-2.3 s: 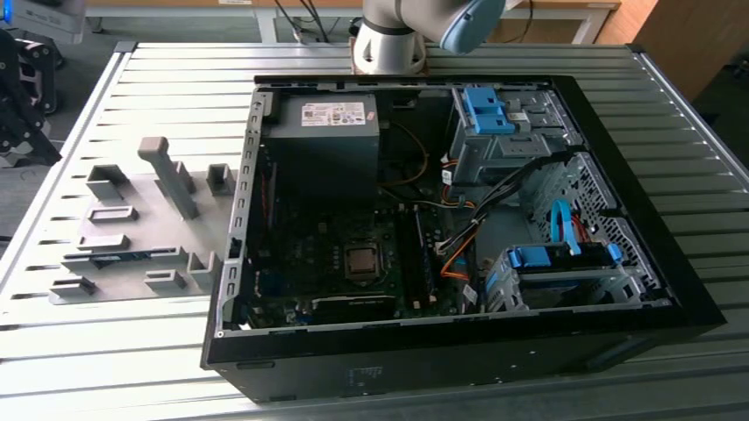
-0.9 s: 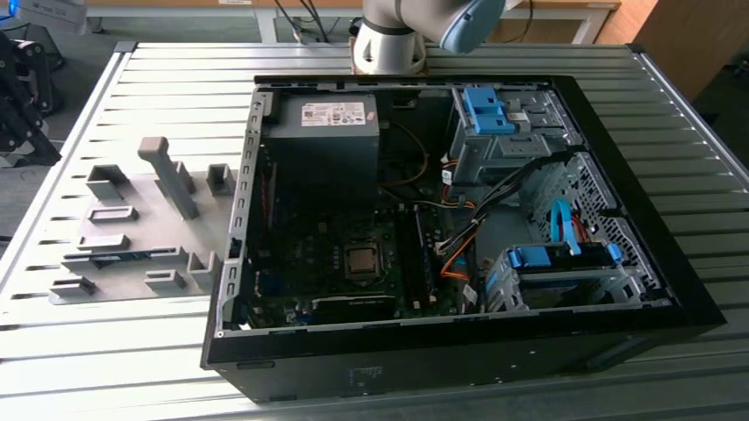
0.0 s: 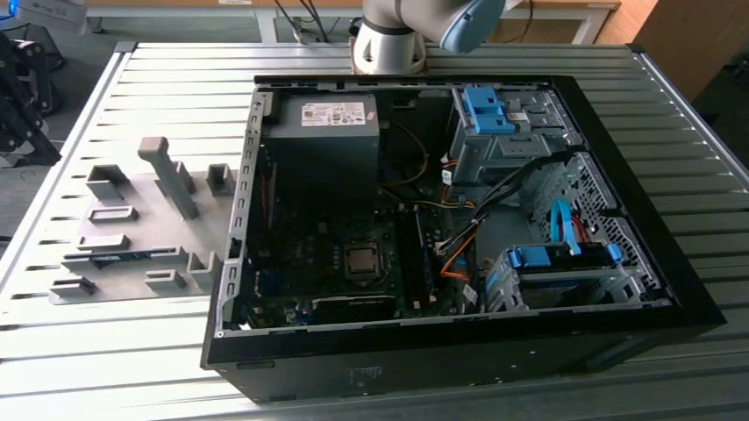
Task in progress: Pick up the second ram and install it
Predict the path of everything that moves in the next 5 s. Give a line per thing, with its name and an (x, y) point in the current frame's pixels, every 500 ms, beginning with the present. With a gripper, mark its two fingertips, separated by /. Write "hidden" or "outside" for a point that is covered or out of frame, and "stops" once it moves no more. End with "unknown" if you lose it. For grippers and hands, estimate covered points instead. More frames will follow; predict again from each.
gripper: (47, 161)/(47, 161) (47, 161)/(47, 162) (50, 160)/(46, 166) (50, 161)/(44, 172) (51, 166)/(44, 178) (56, 168)/(47, 185) (62, 171)/(51, 193) (67, 176)/(56, 198) (72, 181)/(60, 204) (75, 187)/(65, 209) (77, 189)/(67, 212)

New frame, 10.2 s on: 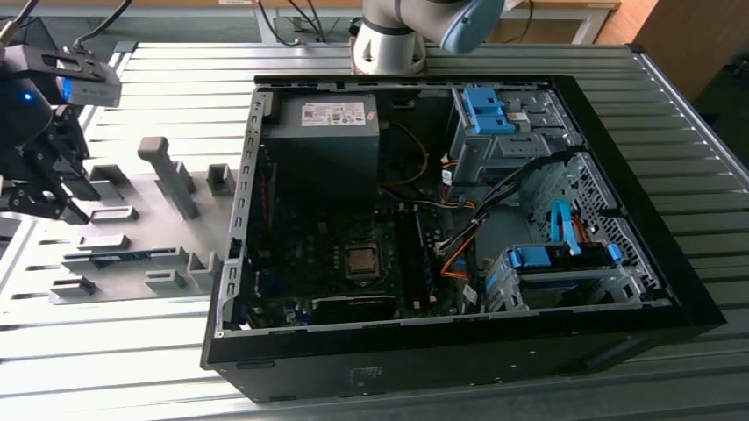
gripper: (86, 200)/(77, 222) (90, 203)/(81, 225) (92, 205)/(83, 226) (94, 208)/(84, 229) (96, 213)/(86, 234) (98, 218)/(89, 240) (100, 221)/(91, 243) (101, 221)/(92, 243) (102, 223)/(93, 244) (104, 225)/(95, 246) (106, 227)/(97, 249)

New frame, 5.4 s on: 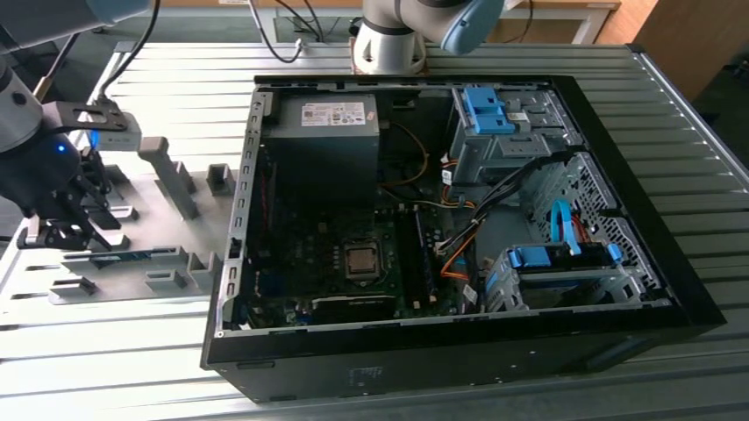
gripper: (107, 229)/(98, 250) (107, 229)/(99, 250) (107, 229)/(99, 250) (108, 230)/(100, 252) (111, 235)/(102, 256) (113, 241)/(105, 262) (114, 245)/(107, 266) (114, 247)/(106, 267) stops

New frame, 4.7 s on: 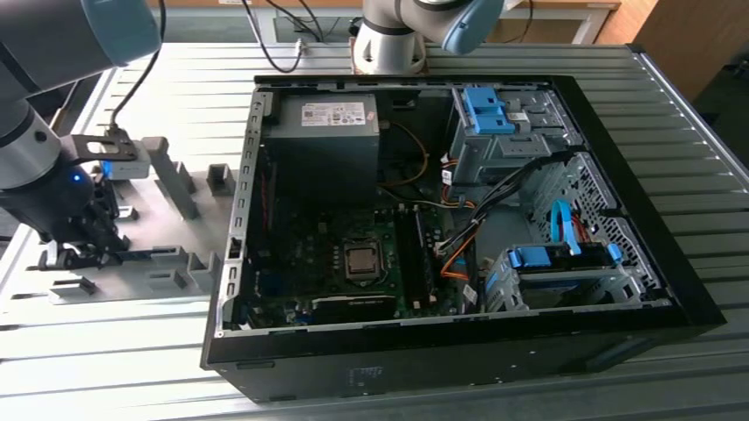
green RAM stick: (123, 256) (123, 256) (123, 256) (123, 256) (122, 255) (121, 254) (117, 251) (111, 247) (105, 240) (97, 231) (88, 219)
gripper: (114, 250)/(109, 265) (114, 254)/(110, 262) (113, 256)/(112, 260) (113, 257)/(112, 259) (113, 257)/(112, 259) (112, 256)/(111, 259) (110, 253)/(108, 256) (105, 248)/(103, 251) (97, 240)/(96, 243) (89, 231)/(87, 234) (78, 221)/(77, 224)

